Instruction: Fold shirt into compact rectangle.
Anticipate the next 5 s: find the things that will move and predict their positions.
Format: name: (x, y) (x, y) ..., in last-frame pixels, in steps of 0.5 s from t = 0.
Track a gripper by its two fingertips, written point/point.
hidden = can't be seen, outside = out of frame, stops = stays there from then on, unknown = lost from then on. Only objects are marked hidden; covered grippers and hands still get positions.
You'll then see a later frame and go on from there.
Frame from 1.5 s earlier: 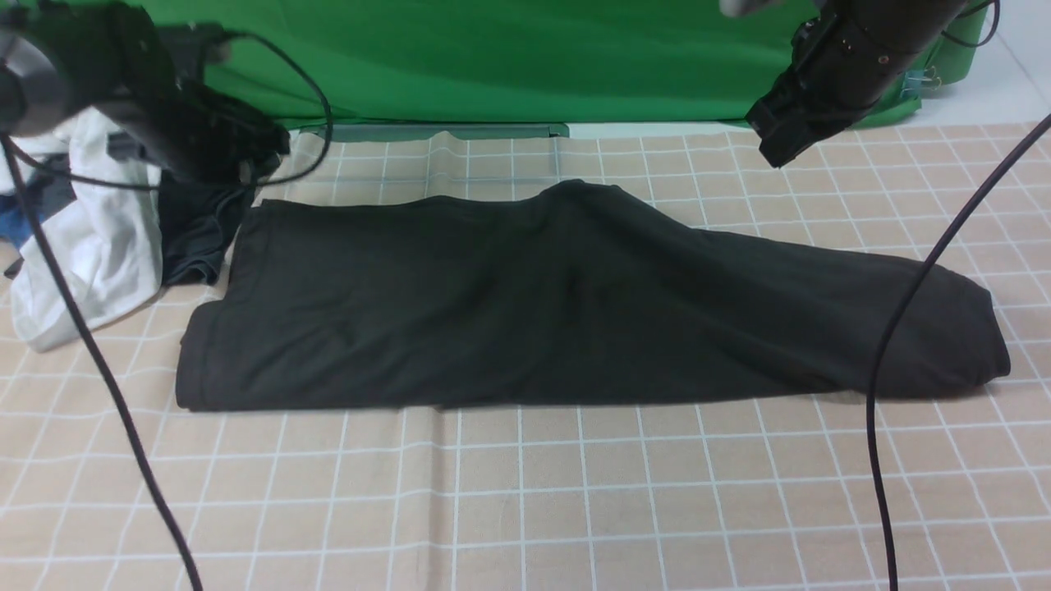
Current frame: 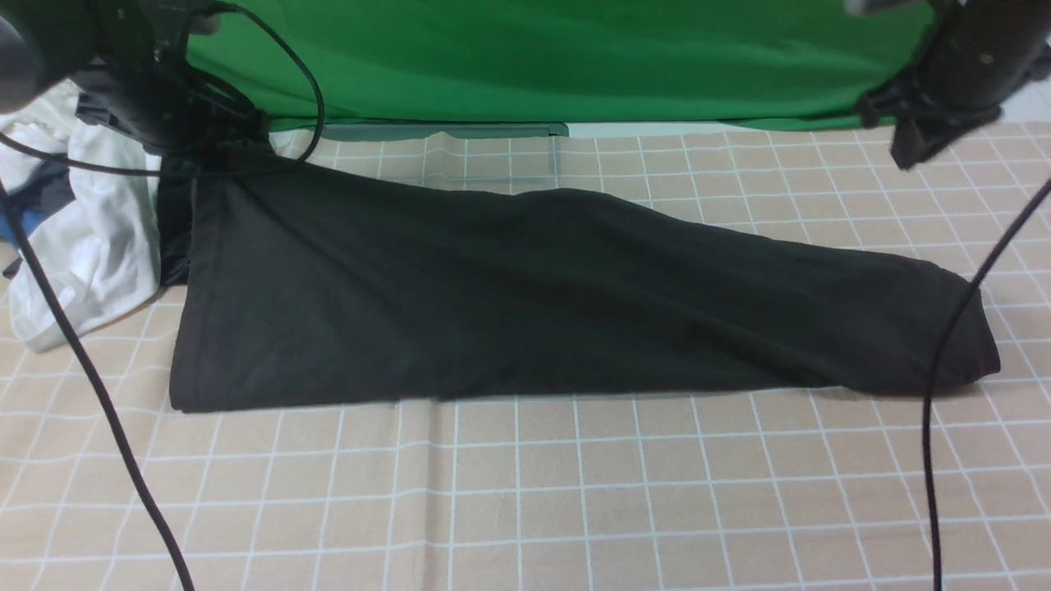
dark gray shirt: (545, 295) (552, 297) (559, 298) (565, 299) (565, 299) (569, 298) (619, 294) (618, 290) (553, 290) (524, 299) (516, 304)
robot's left gripper: (215, 156)/(219, 156) (202, 152)/(237, 156) (324, 305)/(325, 305) (333, 331)/(335, 332) (315, 289)/(317, 289) (290, 282)/(293, 282) (275, 289)/(278, 290) (247, 258)/(250, 259) (252, 251)/(255, 251) (253, 249)/(256, 250) (253, 237)/(255, 237)
robot's right gripper: (902, 165)/(925, 159) (902, 272)/(958, 265) (921, 273)/(933, 271) (926, 231)/(943, 226) (937, 189)/(1009, 180) (909, 283)/(970, 290) (1006, 242)/(1017, 242) (957, 119)/(968, 120) (547, 140)/(558, 140) (373, 258)/(384, 258) (356, 213)/(410, 205)

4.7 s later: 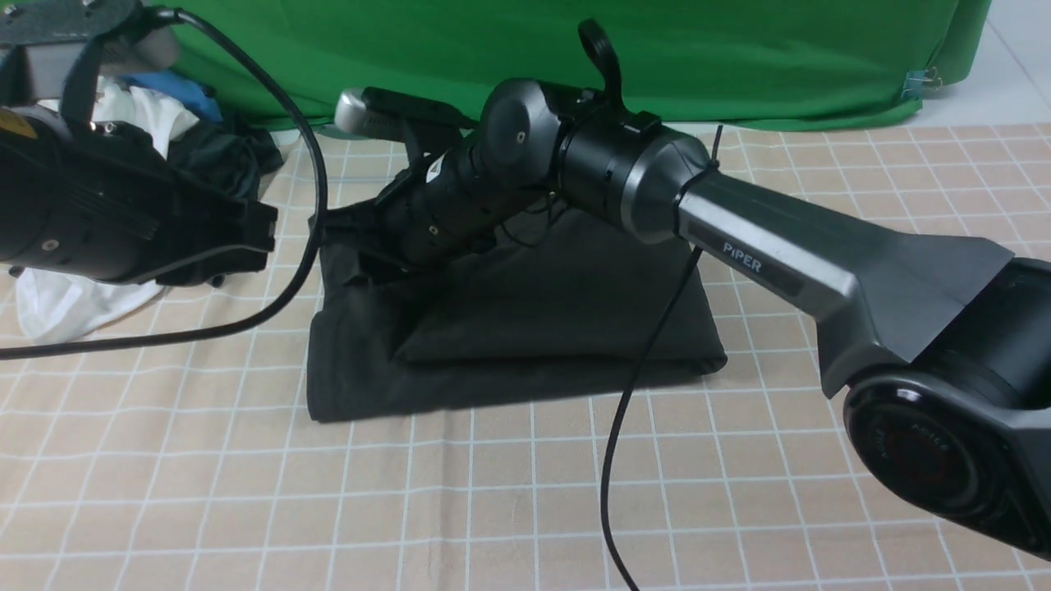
robot's left gripper: (253, 247)/(255, 248) (278, 223)/(281, 223) (389, 229)/(391, 228) (397, 350)/(399, 349) (353, 234)/(356, 234) (327, 291)/(371, 291) (360, 286)/(363, 286) (344, 207)/(348, 208) (317, 272)/(322, 272) (285, 246)/(322, 252) (307, 218)/(309, 218)
robot's right gripper: (332, 268)/(368, 270) (529, 95)/(541, 93) (651, 237)/(655, 236) (660, 348)/(664, 347) (661, 350)/(665, 349) (661, 350)/(665, 349) (661, 350)/(665, 348) (660, 349)/(664, 348) (654, 349)/(661, 348) (646, 290)/(653, 288) (511, 220)/(532, 205)

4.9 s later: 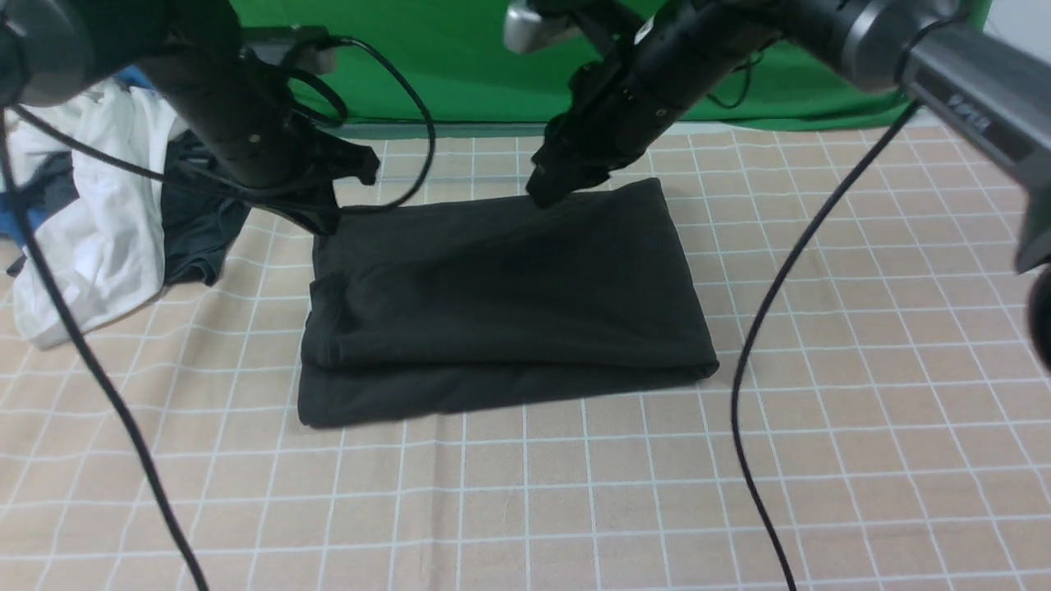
robot's left gripper: (327, 221)/(329, 221) (251, 301)/(253, 301) (214, 281)/(217, 281) (213, 280)/(215, 280) (220, 289)/(223, 289) (237, 294)/(240, 294) (360, 283)/(362, 283) (388, 359)/(390, 359) (345, 380)/(348, 380) (239, 269)/(242, 270) (84, 416)/(87, 416)
robot's right gripper: (530, 198)/(547, 188) (440, 241)/(466, 207) (465, 269)/(472, 257) (461, 241)/(464, 236) (435, 212)/(438, 207) (420, 233)/(440, 206) (612, 174)/(615, 171) (650, 330)/(653, 329) (696, 345)/(699, 343) (835, 240)/(839, 237) outside

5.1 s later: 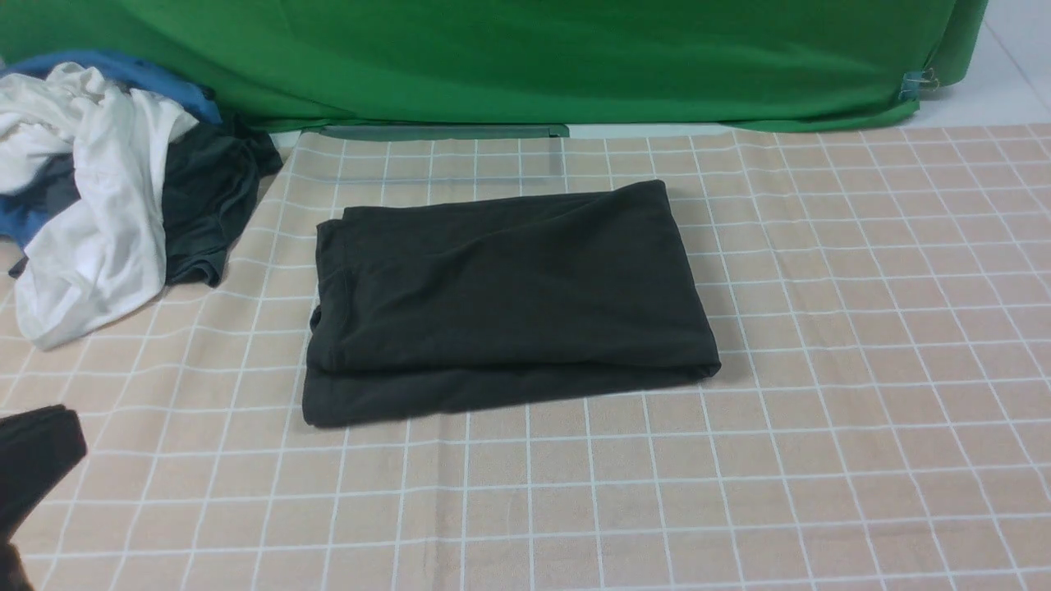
robot's left gripper: (61, 433)/(65, 434) (43, 414)/(47, 415) (35, 401)/(39, 401) (2, 394)/(6, 395) outside/(4, 451) (42, 499)/(45, 499) stops

